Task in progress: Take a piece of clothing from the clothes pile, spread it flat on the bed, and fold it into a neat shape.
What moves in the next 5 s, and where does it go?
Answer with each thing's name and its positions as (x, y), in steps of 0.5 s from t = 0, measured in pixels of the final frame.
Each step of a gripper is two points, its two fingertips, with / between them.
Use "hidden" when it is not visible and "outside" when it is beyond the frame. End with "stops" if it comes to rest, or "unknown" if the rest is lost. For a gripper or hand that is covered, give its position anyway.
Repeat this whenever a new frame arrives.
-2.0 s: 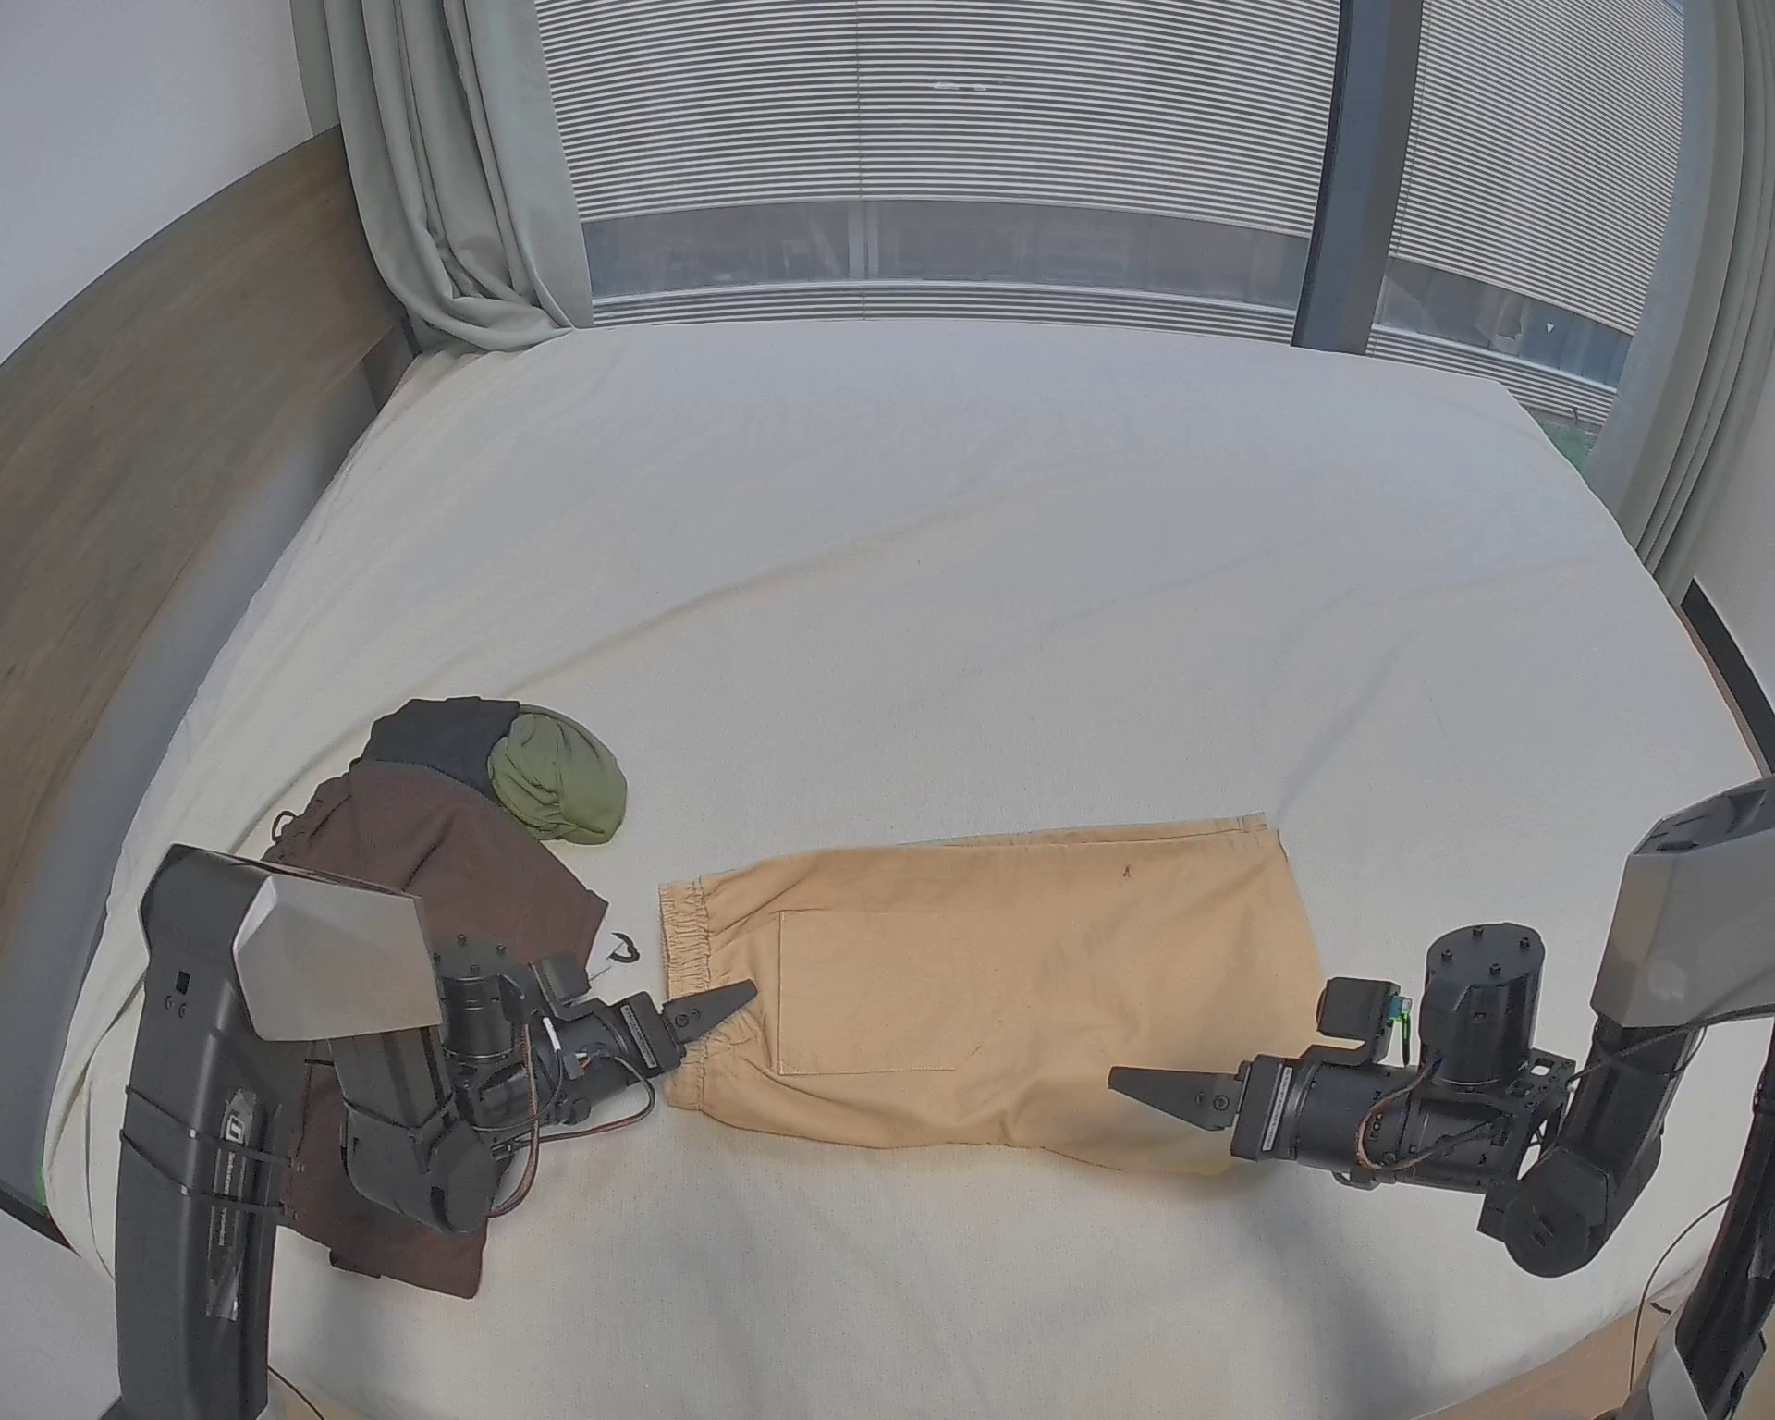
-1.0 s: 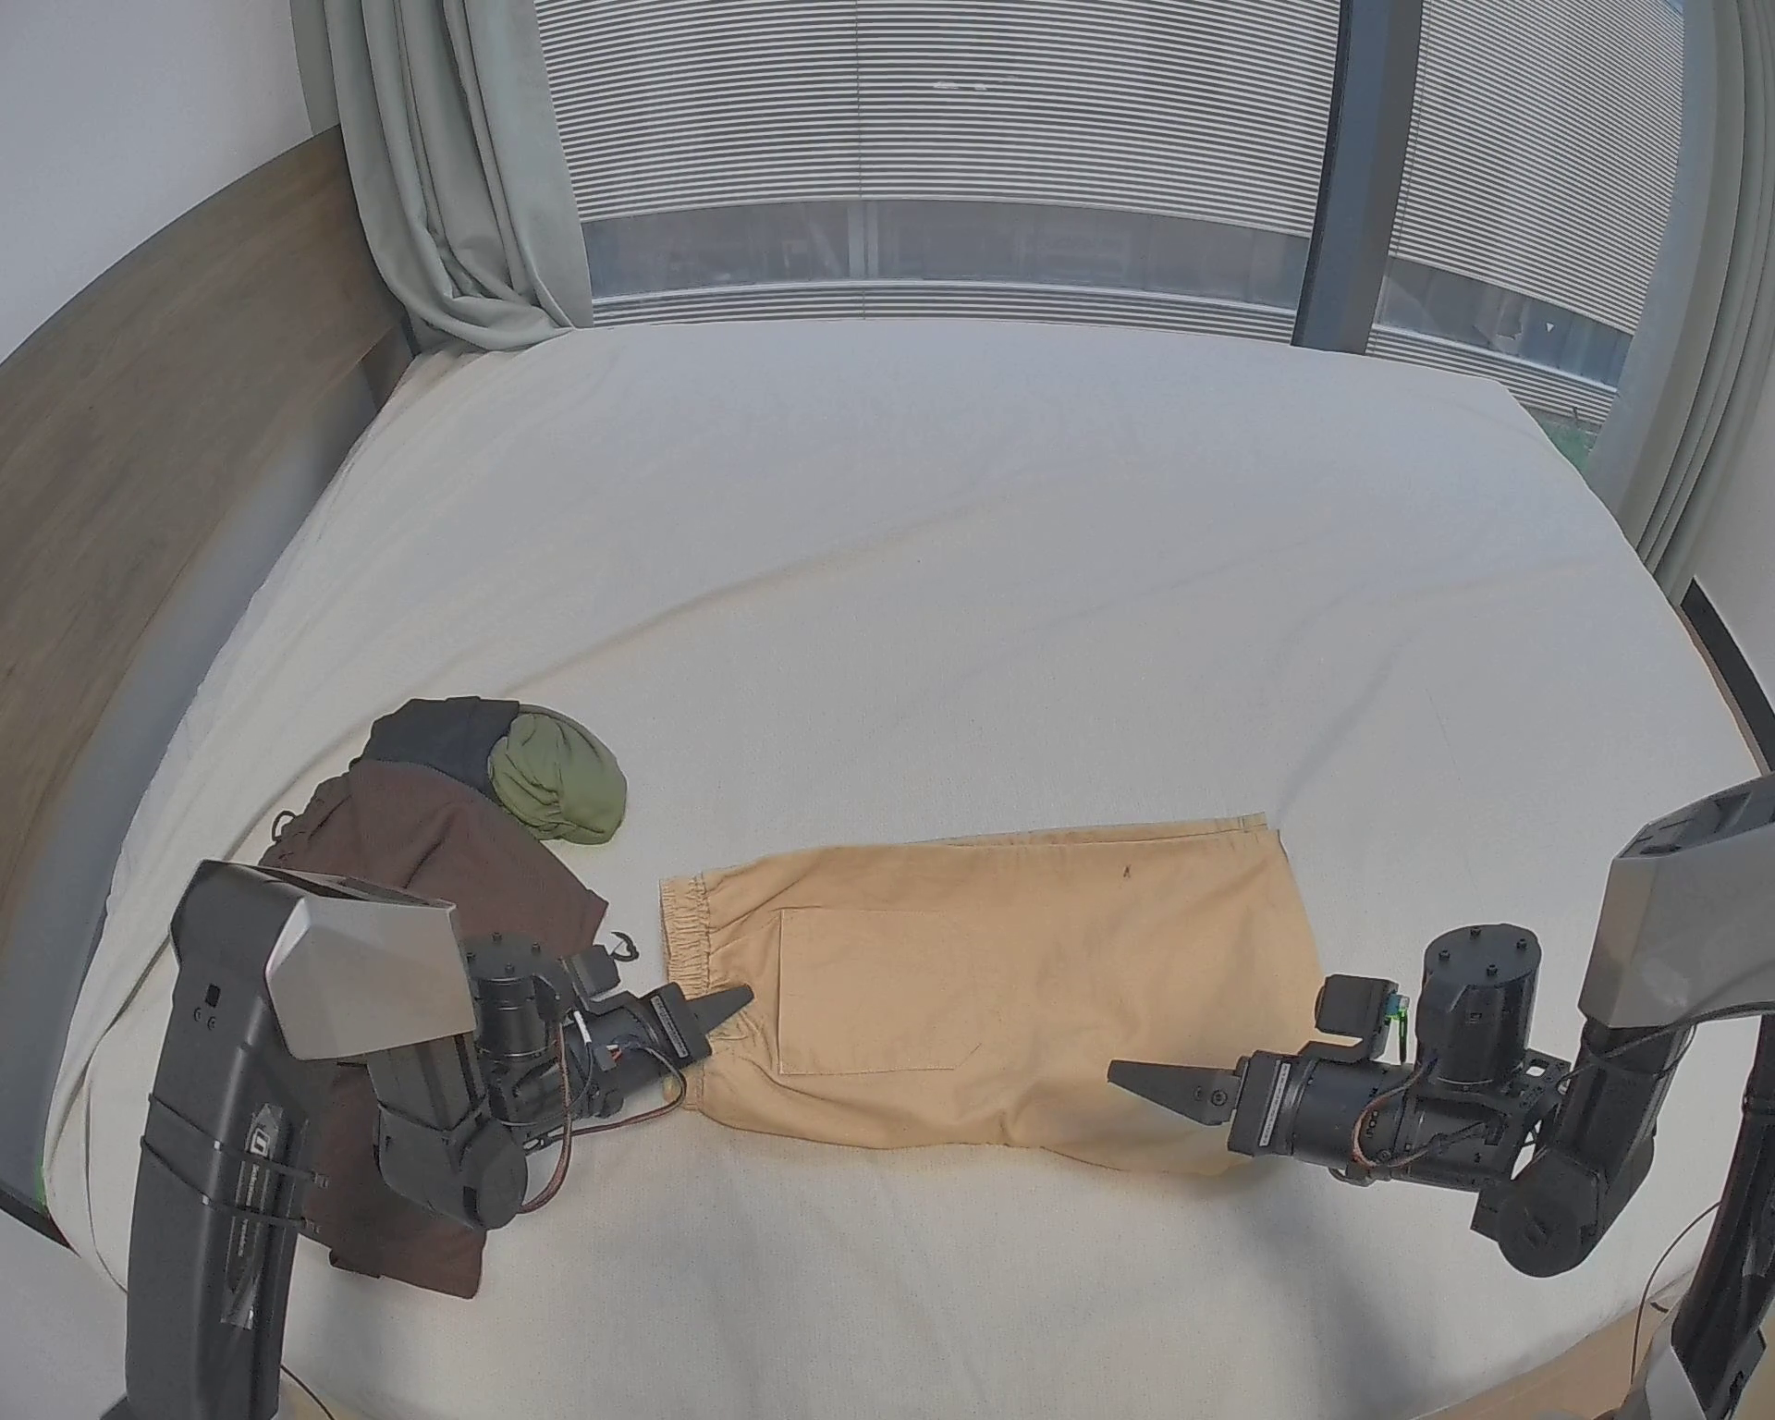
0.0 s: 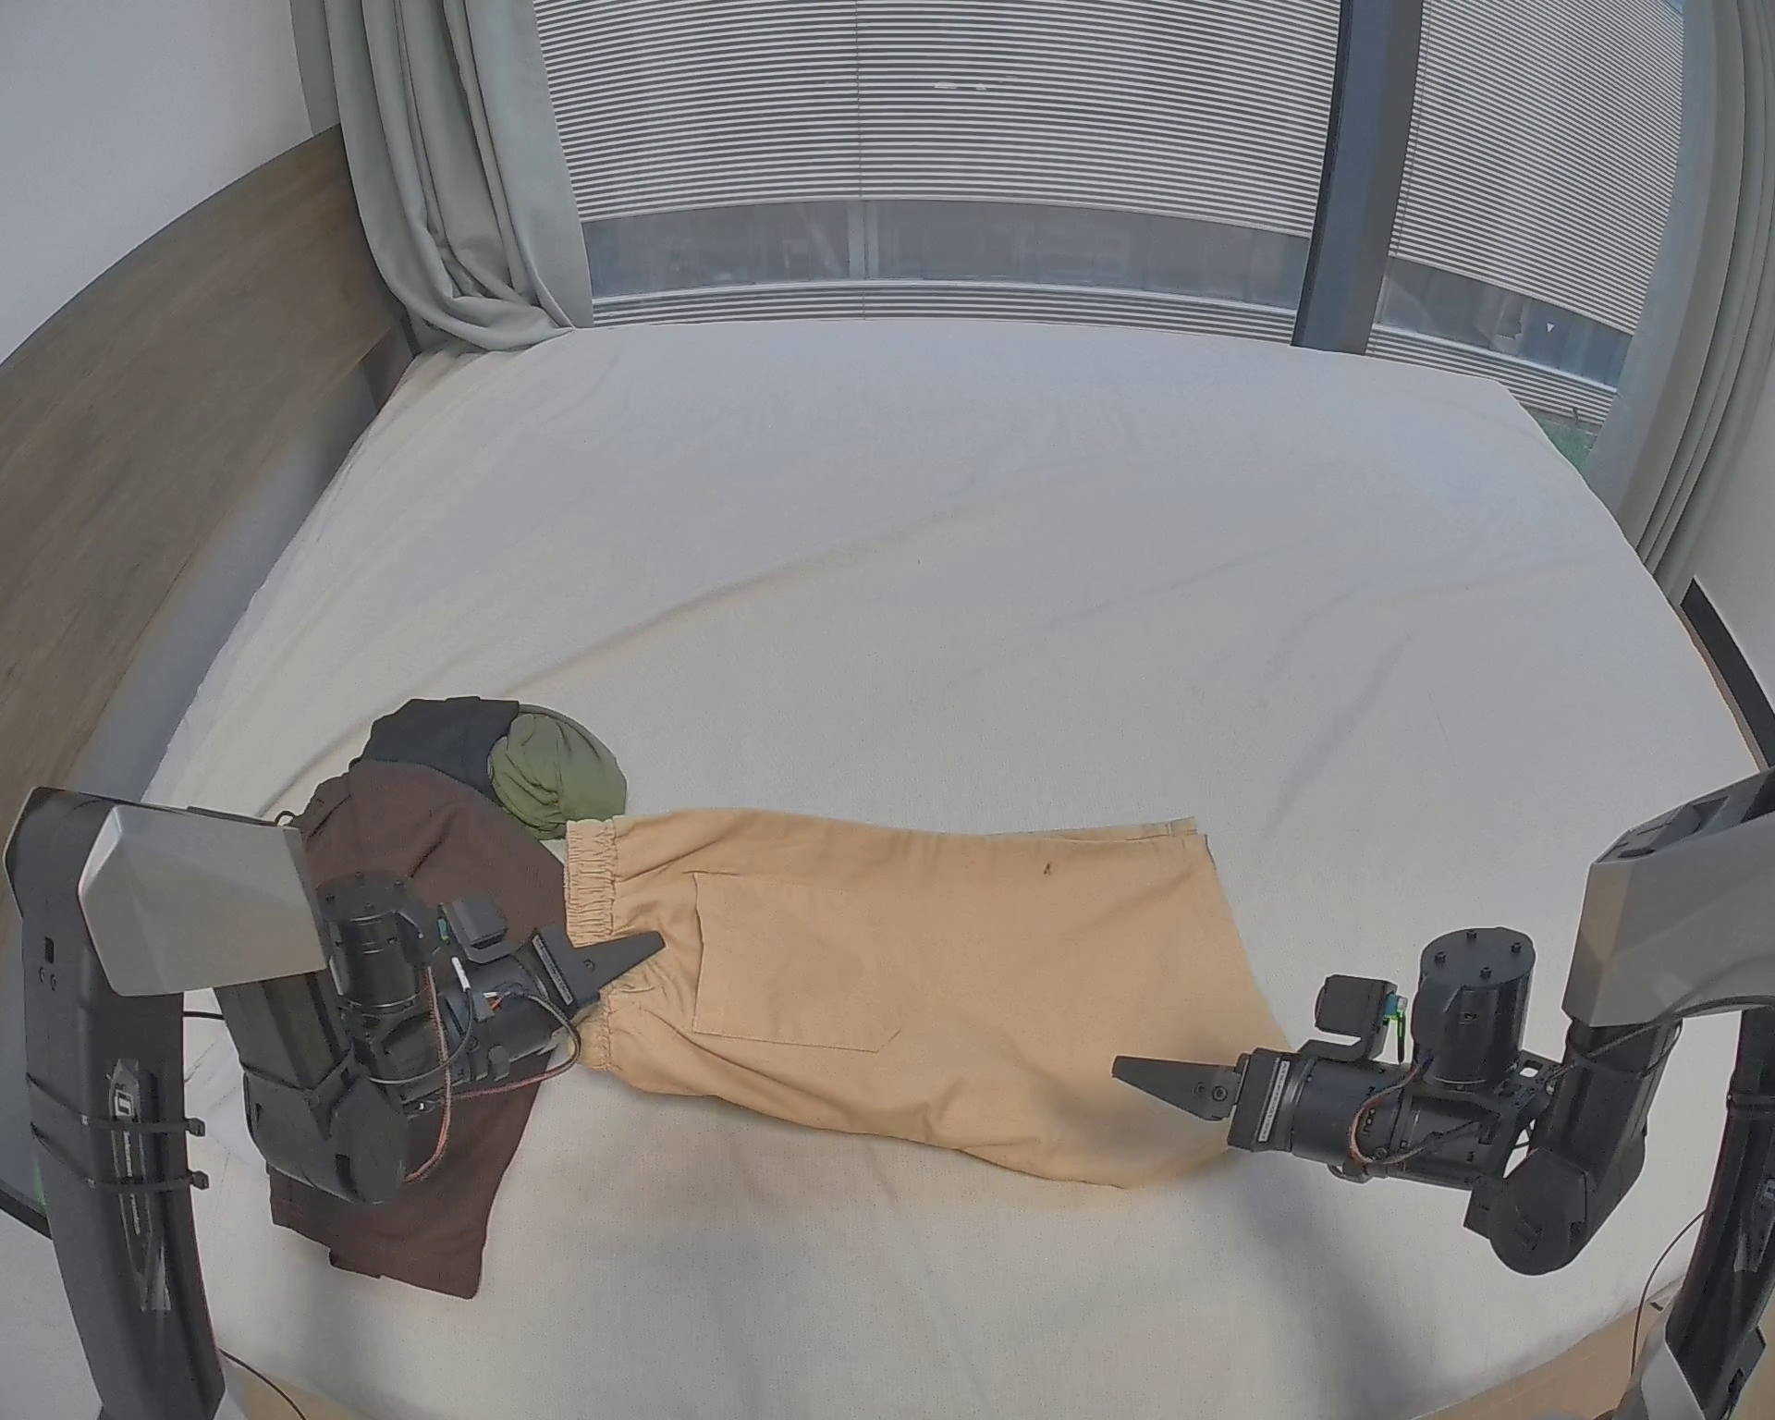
tan shorts: (929, 987) (896, 990) (859, 998) (850, 1002) (881, 1003) (915, 1001) (951, 997) (976, 998) (995, 1002) (1008, 1007) (1011, 1015)
robot's left gripper: (649, 943)/(656, 937) (615, 944)/(621, 937) (575, 953)/(581, 947) (558, 950)/(563, 943) (625, 931)/(632, 926) (704, 921)/(711, 917) (797, 914)/(806, 910) (888, 915)/(897, 910) (947, 911)/(957, 906) (1002, 945)/(1013, 941) (1031, 950)/(1045, 945)
robot's right gripper: (1122, 1058)/(1202, 1065) (1120, 1061)/(1200, 1068) (1118, 1066)/(1198, 1073) (1114, 1072)/(1195, 1078) (1116, 1058)/(1195, 1064) (1132, 1041)/(1209, 1049) (1165, 1002)/(1240, 1018) (1199, 959)/(1270, 982) (1216, 935)/(1285, 962) stops

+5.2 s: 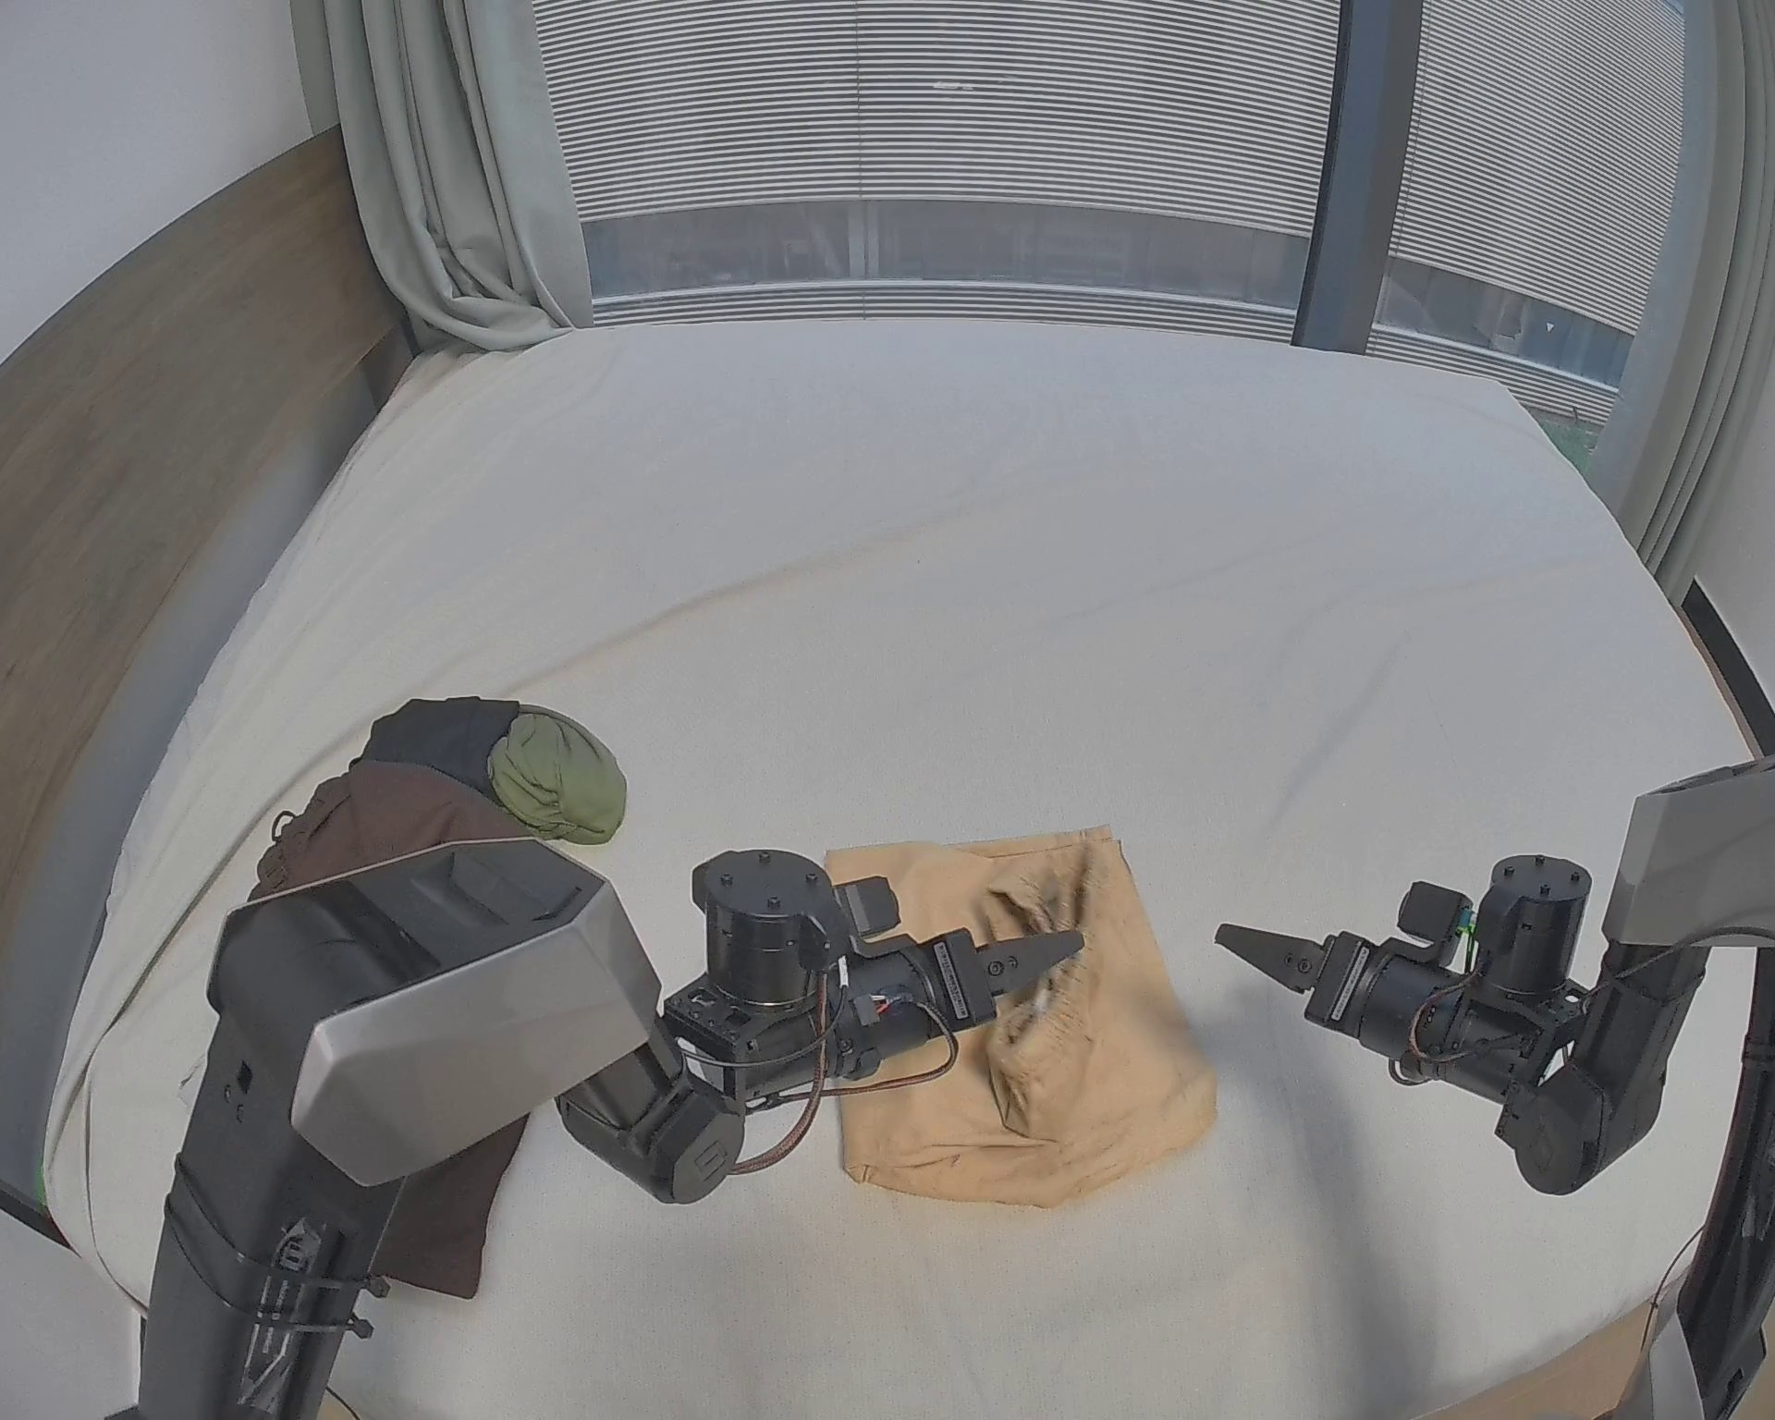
robot's left gripper: (1007, 959)/(1072, 937) (962, 960)/(1048, 929) (864, 942)/(950, 910) (693, 880)/(762, 850) (527, 871)/(567, 854) (512, 949)/(573, 978) (512, 968)/(572, 993) stops
robot's right gripper: (1226, 927)/(1294, 957) (1222, 931)/(1290, 960) (1214, 941)/(1283, 968) (1204, 951)/(1275, 976) (1199, 957)/(1270, 982) (1196, 993)/(1270, 1012) (1191, 1038)/(1268, 1052) (1160, 1084)/(1241, 1094) (1105, 1080)/(1186, 1098) (1074, 1060)/(1152, 1087) (1107, 1076)/(1122, 1082)

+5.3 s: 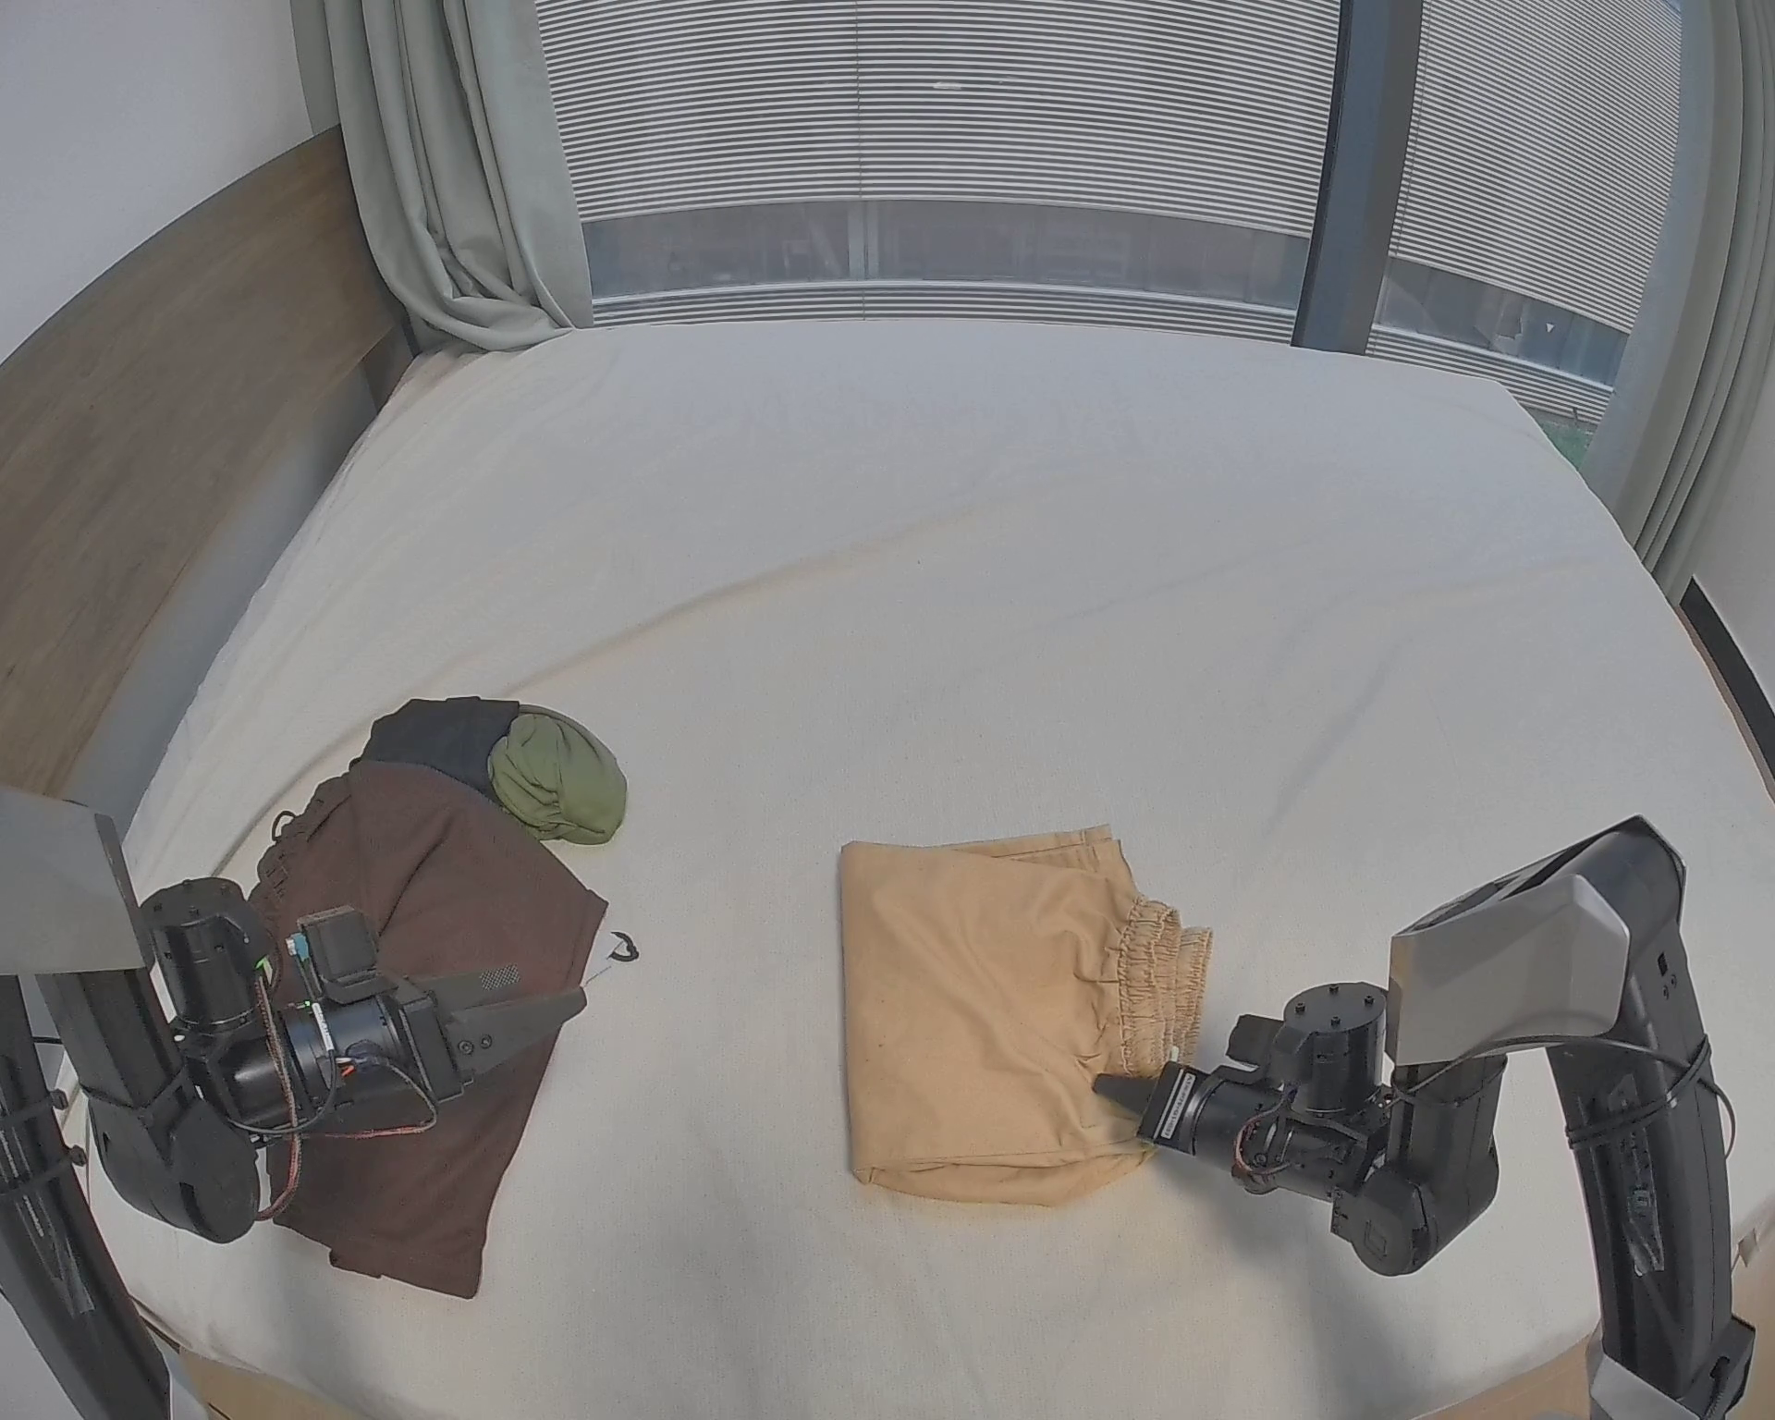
tan shorts: (1012, 1015) (1010, 984) (1007, 952) (996, 884) (982, 813) (966, 778) (949, 752) (935, 732) (918, 641) (932, 707) (947, 755)
robot's right gripper: (1103, 1075)/(1120, 1081) (1098, 1014)/(1114, 1020) (1081, 933)/(1097, 939) (1064, 820)/(1078, 826) (1039, 729)/(1055, 739) (1018, 653)/(1034, 665) (987, 664)/(1003, 675) (973, 645)/(989, 657) (963, 553)/(978, 566) (973, 628)/(989, 639) (1025, 788)/(1041, 798)

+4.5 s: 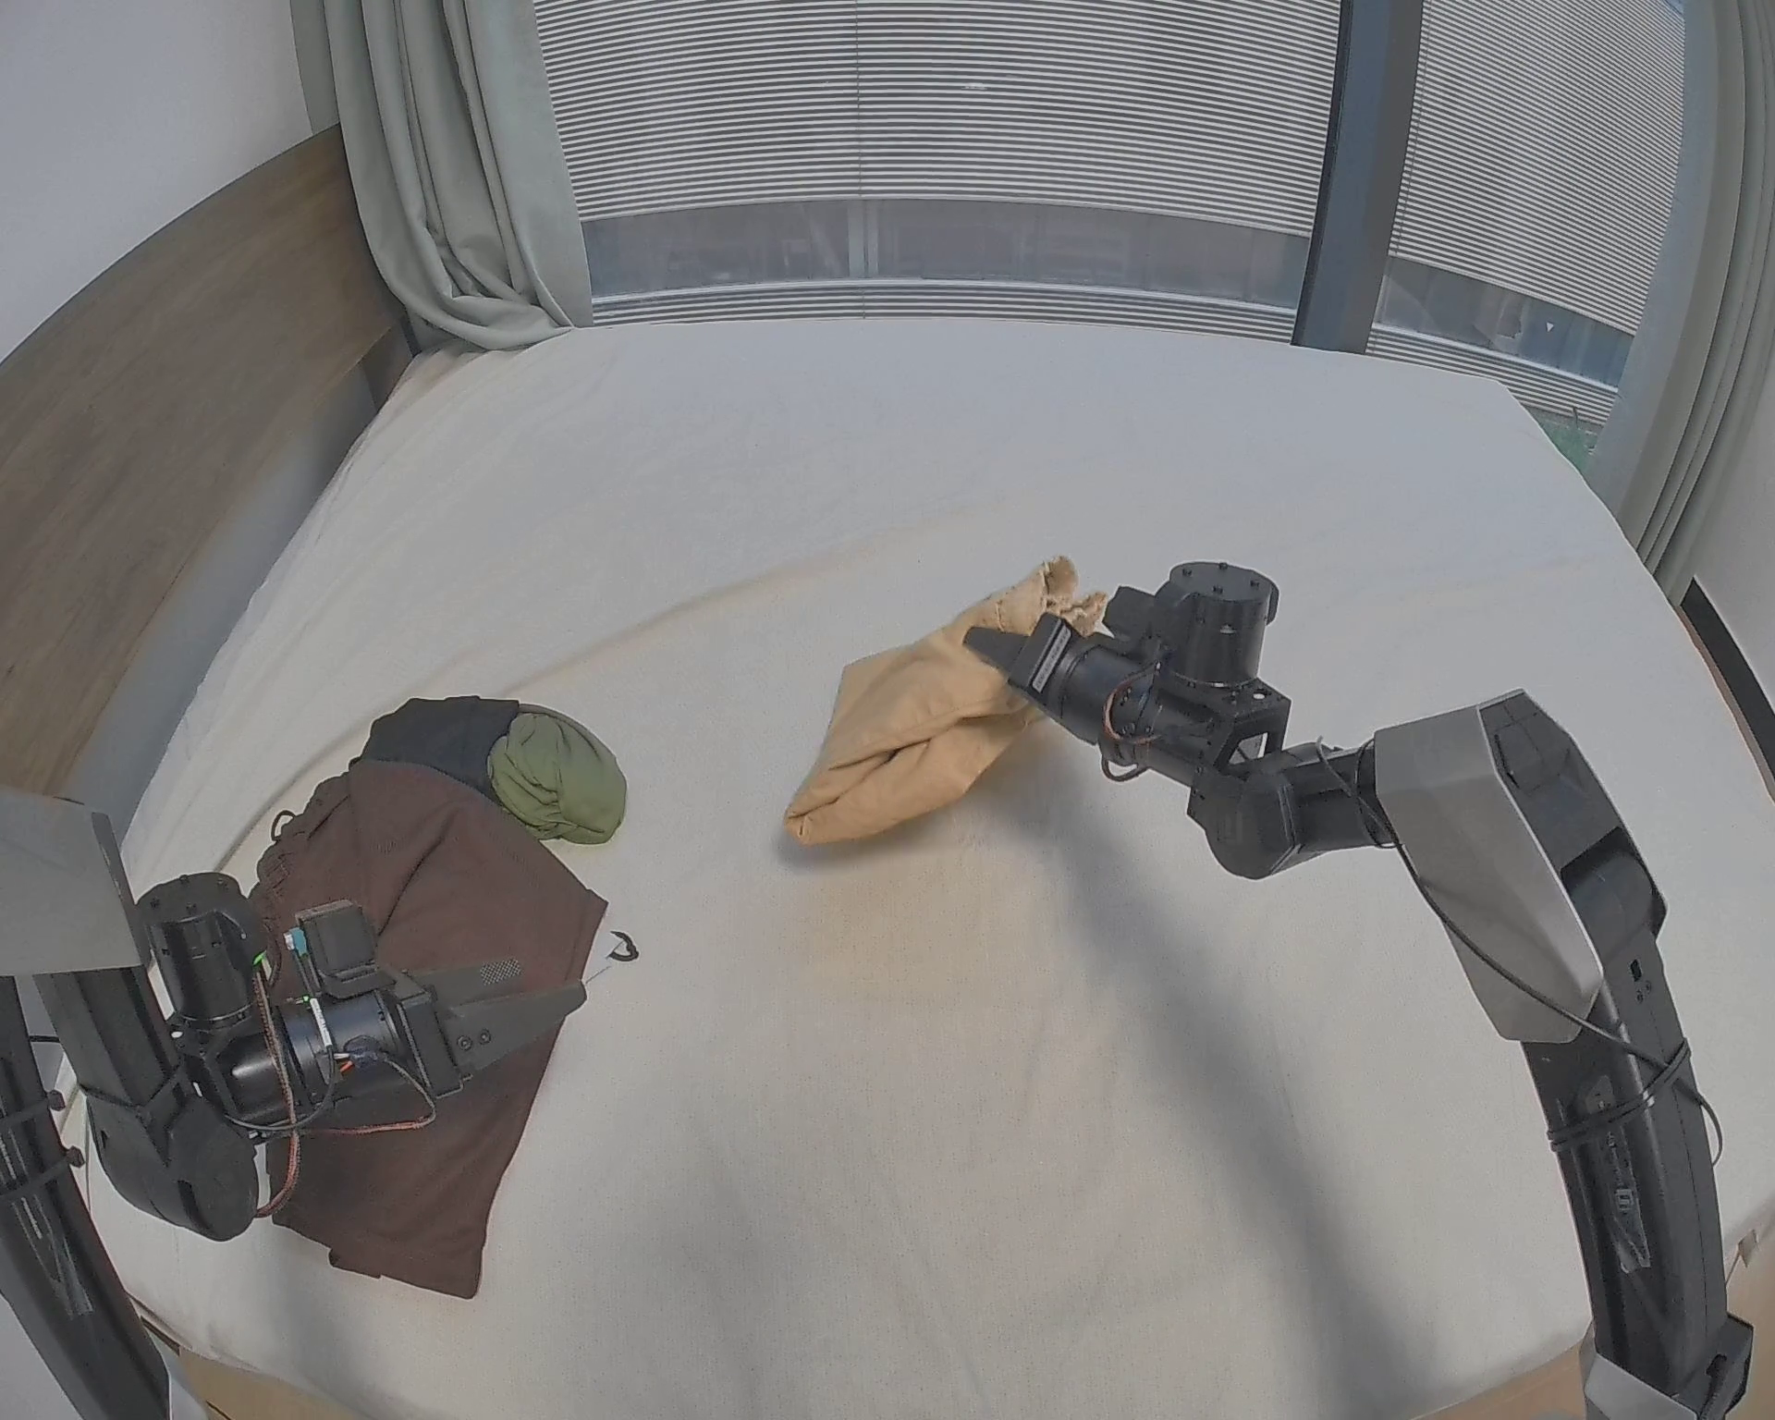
tan shorts: (932, 707) (947, 755) (960, 794) (962, 798) (964, 802) stops
robot's left gripper: (516, 961)/(576, 990) (516, 960)/(576, 989) (516, 959)/(576, 988) (514, 957)/(573, 985) (513, 956)/(573, 984) (519, 963)/(571, 997) (508, 950)/(545, 999) (558, 1015)/(575, 1135) (496, 1128)/(478, 1348) (323, 1345)/outside (216, 1257)/outside
robot's right gripper: (973, 628)/(989, 639) (1025, 788)/(1041, 798) (1015, 794)/(1084, 832) (1074, 767)/(1157, 807) (1024, 718)/(1112, 757) (996, 809)/(1083, 841) (1027, 760)/(1118, 798) (1256, 645)/(1356, 676) (1596, 627)/(1652, 656) outside (1692, 1158)/(1771, 1113)

